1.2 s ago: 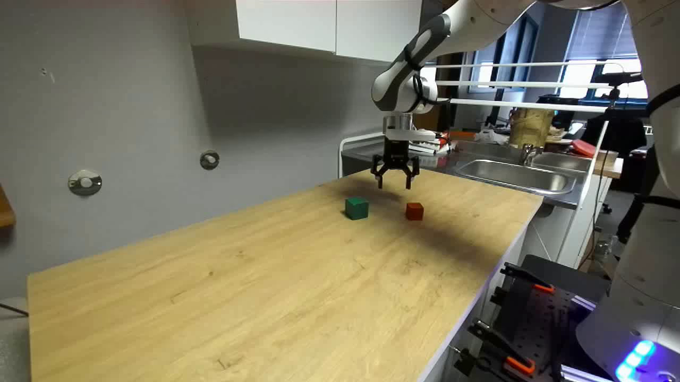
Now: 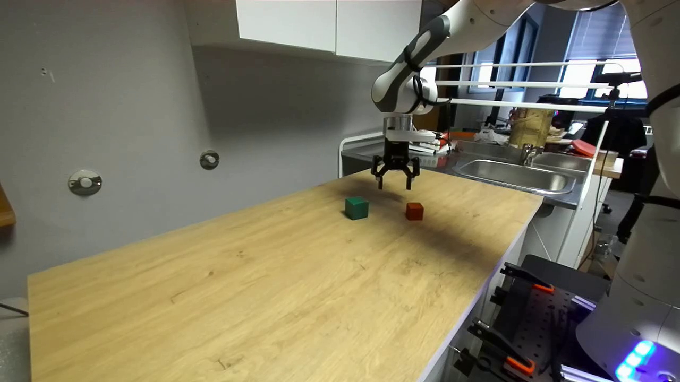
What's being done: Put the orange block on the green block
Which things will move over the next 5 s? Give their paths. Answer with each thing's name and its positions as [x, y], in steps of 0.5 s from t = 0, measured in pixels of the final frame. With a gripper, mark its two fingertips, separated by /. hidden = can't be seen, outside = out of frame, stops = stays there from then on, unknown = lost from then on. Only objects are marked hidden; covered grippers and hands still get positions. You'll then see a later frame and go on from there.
orange block: [414, 211] [414, 211] [414, 211] [414, 211] [414, 211] [414, 211] [413, 209] [401, 200] [386, 191] [374, 185] [364, 185]
gripper: [408, 189]/[382, 189] [414, 202]/[388, 200] [424, 216]/[396, 211] [433, 215]/[403, 209] [431, 211]/[400, 206] [430, 215]/[404, 212] [421, 214]/[407, 212] [408, 205]/[395, 204] [392, 196]/[378, 195] [381, 186]/[367, 186] [372, 187]/[358, 188]

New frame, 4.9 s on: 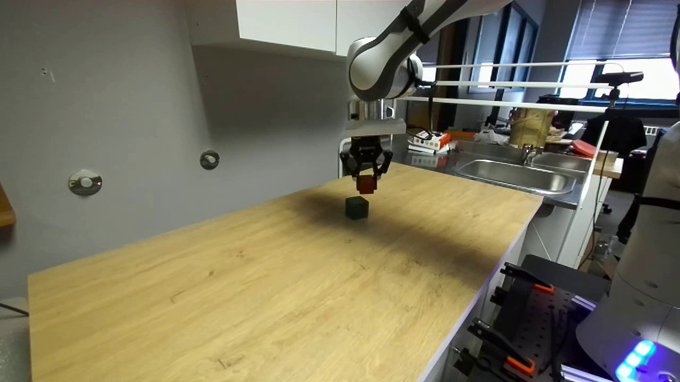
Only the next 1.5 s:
gripper: [374, 187]/[359, 187] [369, 188]/[355, 189] [365, 194]/[352, 195] [371, 192]/[343, 196]

